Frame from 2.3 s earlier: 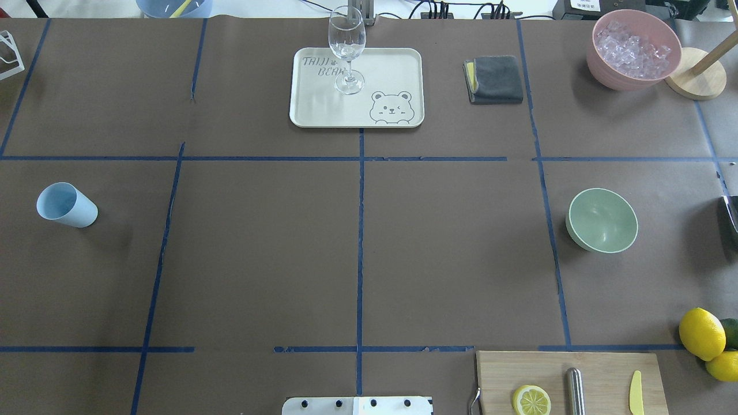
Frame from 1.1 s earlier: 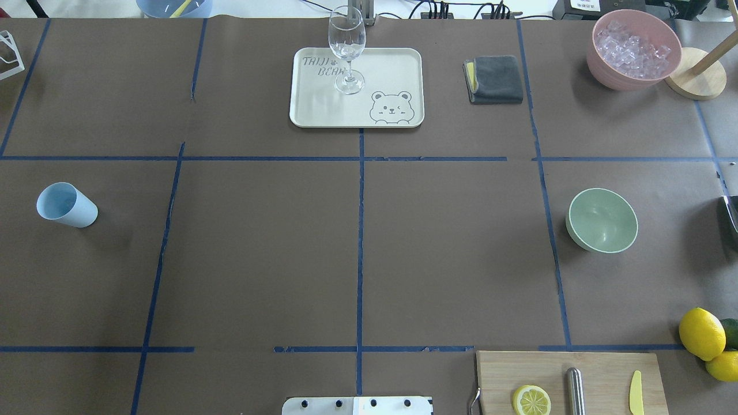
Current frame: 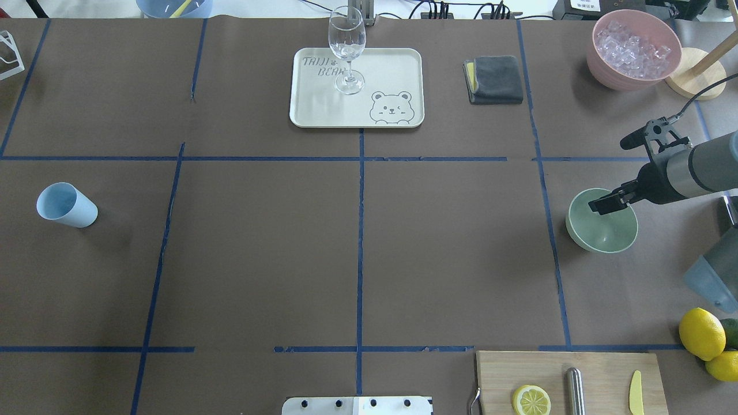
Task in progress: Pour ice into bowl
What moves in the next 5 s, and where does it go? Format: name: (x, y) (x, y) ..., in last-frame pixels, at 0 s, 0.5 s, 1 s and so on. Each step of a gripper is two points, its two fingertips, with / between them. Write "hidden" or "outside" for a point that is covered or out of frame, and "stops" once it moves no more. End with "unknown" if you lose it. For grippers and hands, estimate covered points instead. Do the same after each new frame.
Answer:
green bowl: (602, 220) (602, 220) (592, 219) (577, 218) (424, 182) (312, 187) (266, 202) (257, 214) stops
right gripper: (589, 204)/(600, 212) (599, 212)/(611, 220) (600, 211)/(609, 218) (595, 204)/(600, 208) (446, 171)/(451, 173) (331, 177)/(337, 176) (282, 191)/(288, 188) (272, 202)/(278, 198) (365, 162)/(371, 161) (478, 111)/(484, 115) (615, 85)/(620, 92)

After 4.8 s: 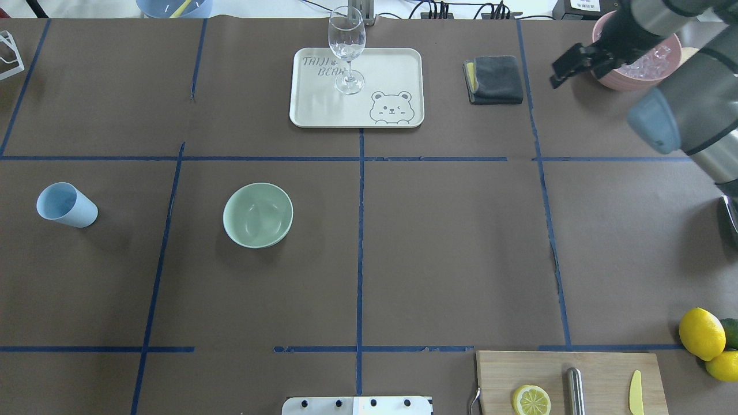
left gripper: outside outside outside outside outside (17, 192)/(64, 195) (31, 205)/(78, 207) (44, 216)/(91, 217) (49, 205)/(92, 205) (53, 196)/(93, 194) (55, 193)/(94, 192)
right gripper: (551, 78)/(557, 85) (699, 95)/(703, 100) outside outside outside outside outside outside outside outside outside

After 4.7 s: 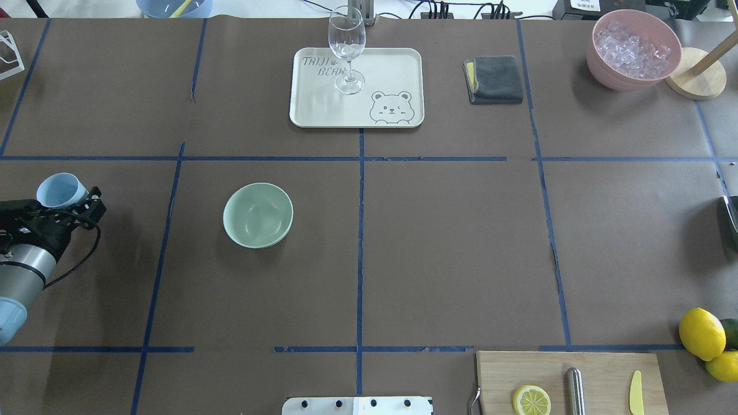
light blue cup: (66, 195) (68, 191) (75, 187) (92, 170) (132, 148) (167, 150) (193, 166) (204, 176) (204, 178) (207, 186) (209, 187)
small batch of ice cubes: hidden hidden hidden hidden (132, 153) (166, 155) (191, 173) (204, 183) hidden (233, 199) (257, 216)
left gripper: (54, 195)/(93, 194) (56, 191)/(94, 190) (62, 188)/(101, 187) (76, 172)/(119, 176) (107, 151)/(156, 160) (142, 147)/(185, 170) (175, 149)/(200, 185) (188, 154)/(197, 188) (193, 154)/(199, 184) (204, 163)/(204, 187) (209, 165)/(206, 189)

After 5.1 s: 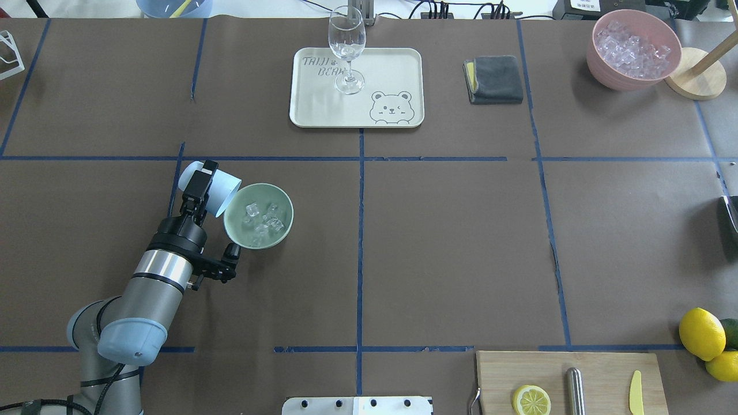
light blue cup: (210, 187) (210, 184) (210, 182) (220, 193) (239, 216) (241, 224) (252, 235) (212, 209) (143, 182) (79, 185) (40, 186)
left gripper: (210, 165)/(206, 189) (208, 161)/(205, 187) (205, 157)/(204, 184) (206, 174)/(225, 196) (210, 210)/(268, 220) (216, 221)/(275, 229) (229, 229)/(285, 245) (197, 203)/(242, 224) (129, 183)/(173, 191) (66, 189)/(110, 189) (28, 190)/(71, 185)

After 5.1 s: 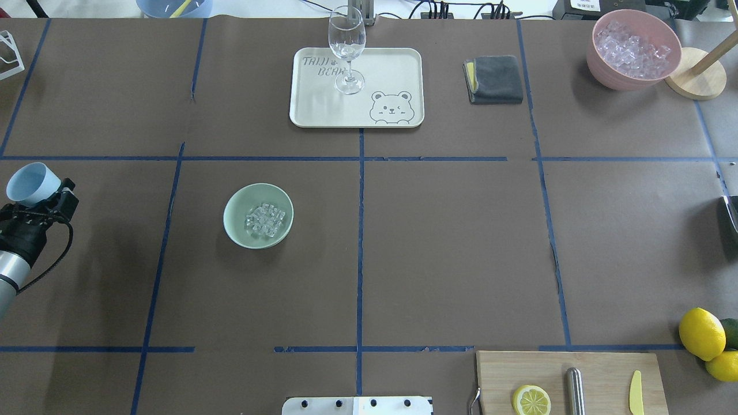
light blue cup: (36, 186) (34, 192) (41, 196) (47, 204) (52, 210) stops
left gripper: (23, 190)/(66, 184) (22, 195)/(64, 190) (29, 200)/(70, 193) (30, 207)/(75, 198) (14, 201)/(64, 195) (0, 178)/(37, 175) (0, 159)/(17, 157) outside outside outside outside

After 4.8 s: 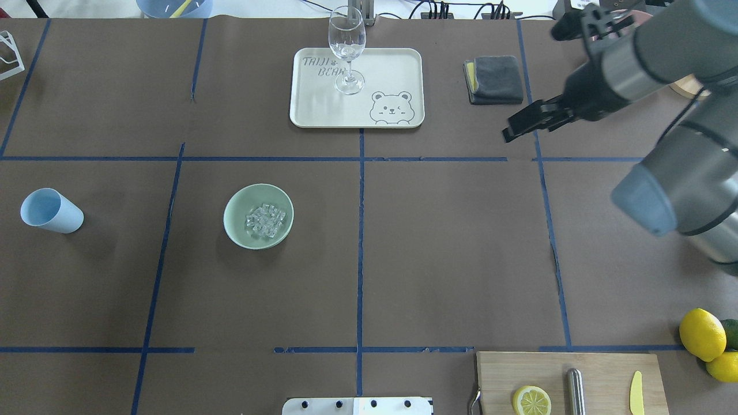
green bowl: (258, 216) (258, 216) (258, 216) (258, 215) (273, 210) (374, 191) (477, 181) (585, 207) (632, 222) stops
small batch of ice cubes: (264, 220) (264, 220) (264, 220) (264, 220) (276, 218) (371, 200) (468, 191) (572, 216) (619, 229) (625, 229) (625, 229)
right gripper: (503, 130)/(507, 139) (401, 155)/(413, 155) (302, 181)/(322, 171) (268, 204)/(282, 194) (287, 199)/(293, 195) (394, 179)/(399, 179) (500, 169)/(505, 172) (603, 195)/(607, 198) (647, 207)/(653, 212) (649, 207)/(662, 213) outside

